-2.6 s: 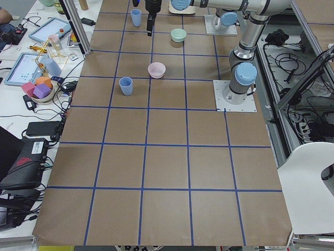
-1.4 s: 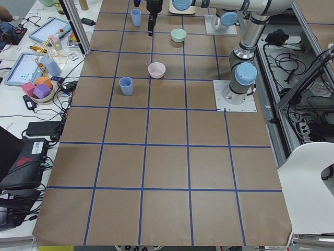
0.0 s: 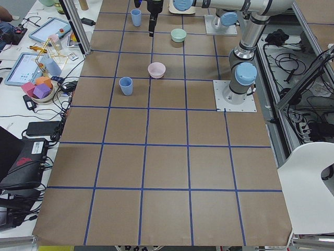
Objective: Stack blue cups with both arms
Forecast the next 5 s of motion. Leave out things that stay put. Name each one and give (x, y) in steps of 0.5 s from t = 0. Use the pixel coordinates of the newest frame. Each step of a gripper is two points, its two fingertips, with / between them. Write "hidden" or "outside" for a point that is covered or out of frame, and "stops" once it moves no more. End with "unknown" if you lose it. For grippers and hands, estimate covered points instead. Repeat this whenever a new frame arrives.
blue cup: (126, 86) (126, 86) (126, 86) (126, 86) (126, 86) (126, 83) (126, 78) (127, 73) (134, 54) (144, 44) (148, 44)
right gripper: (151, 37)/(151, 35) (151, 37)/(151, 35) (151, 38)/(150, 36) (140, 55)/(140, 53) (130, 73)/(129, 70) (127, 77)/(125, 74) (127, 73)/(126, 70) (128, 69)/(127, 65) (135, 49)/(134, 46) (145, 41)/(144, 38) (148, 40)/(148, 38)

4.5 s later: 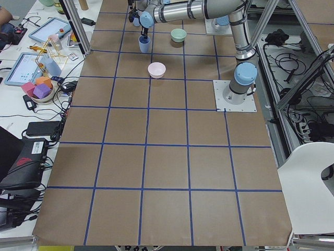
blue cup: (136, 17) (136, 17) (136, 17) (135, 16) (134, 15) (135, 20) (139, 25) (143, 29) (145, 29) (146, 30) (147, 32)
right gripper: (145, 40)/(145, 38) (148, 40)/(148, 38) (147, 41)/(148, 38) (148, 28)/(148, 25) (150, 18)/(149, 17) (158, 31)/(158, 29) (154, 33)/(154, 31) (150, 36)/(150, 34) stops
left gripper: (131, 9)/(131, 6) (133, 12)/(133, 9) (135, 13)/(135, 11) (134, 12)/(134, 10) (134, 11)/(133, 9) (136, 15)/(135, 13) (140, 20)/(140, 17) (144, 24)/(144, 21) stops

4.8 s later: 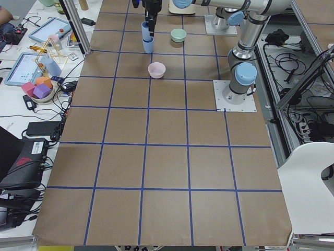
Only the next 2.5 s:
blue cup: (147, 31) (147, 34) (147, 36) stops
left gripper: (147, 26)/(147, 23) (145, 21)/(145, 18) (143, 16)/(143, 14) (142, 13)/(142, 10) outside outside

